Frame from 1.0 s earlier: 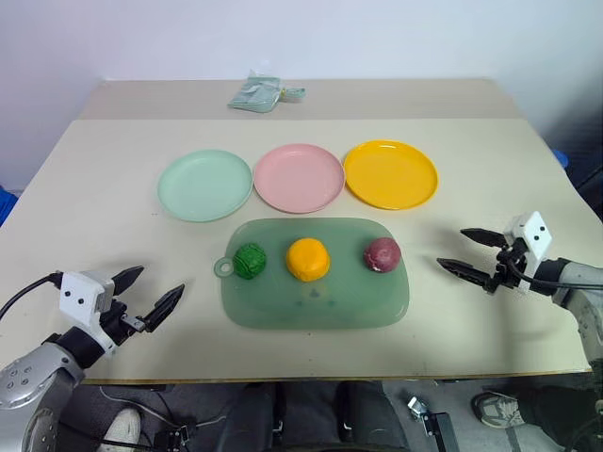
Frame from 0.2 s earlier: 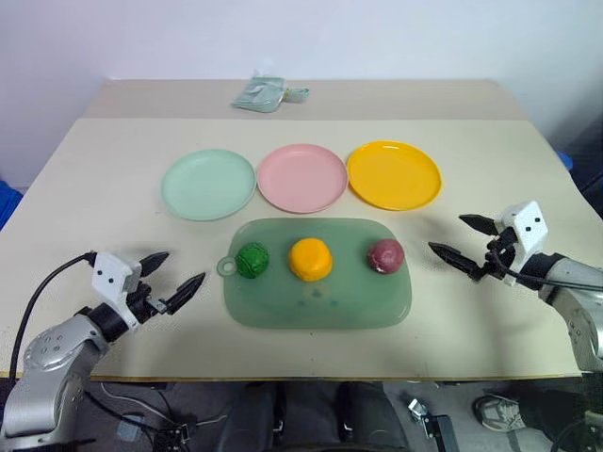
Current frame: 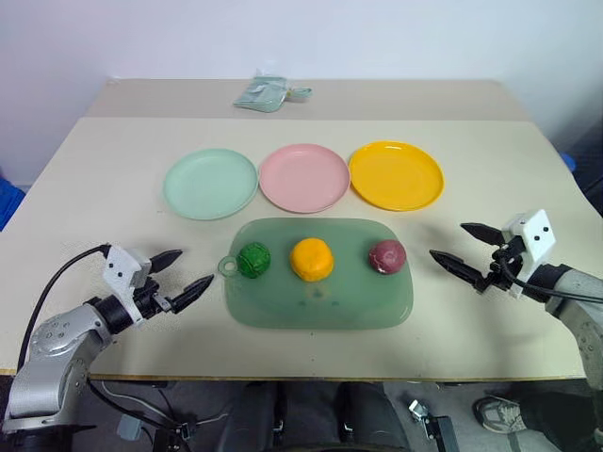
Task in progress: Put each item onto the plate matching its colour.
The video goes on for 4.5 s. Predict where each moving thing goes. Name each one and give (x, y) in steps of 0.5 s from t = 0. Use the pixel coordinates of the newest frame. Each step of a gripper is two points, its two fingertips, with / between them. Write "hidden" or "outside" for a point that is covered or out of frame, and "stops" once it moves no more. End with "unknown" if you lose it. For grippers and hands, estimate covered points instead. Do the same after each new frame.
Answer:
green ball: (252, 260) (252, 260) (235, 204) (197, 181) (177, 188) stops
yellow ball: (310, 259) (310, 259) (310, 259) (310, 257) (309, 256) (345, 174) (387, 175) stops
dark pink ball: (384, 255) (384, 255) (384, 255) (384, 255) (384, 255) (384, 255) (384, 255) (384, 255) (329, 191) (302, 170)
left gripper: (183, 250)/(215, 275) (252, 240)/(272, 274) (222, 193)/(253, 205) (209, 199)/(238, 218) (220, 237)/(248, 273) (252, 257)/(274, 299) (266, 263)/(289, 304) (268, 257)/(290, 299) (215, 226)/(249, 255) (190, 229)/(230, 253)
right gripper: (460, 224)/(429, 250) (406, 246)/(387, 291) (380, 237)/(359, 282) (352, 229)/(330, 268) (324, 236)/(304, 269) (355, 163)/(330, 186) (388, 147)/(359, 160) (386, 229)/(367, 265) (335, 174)/(314, 195) (342, 155)/(316, 182)

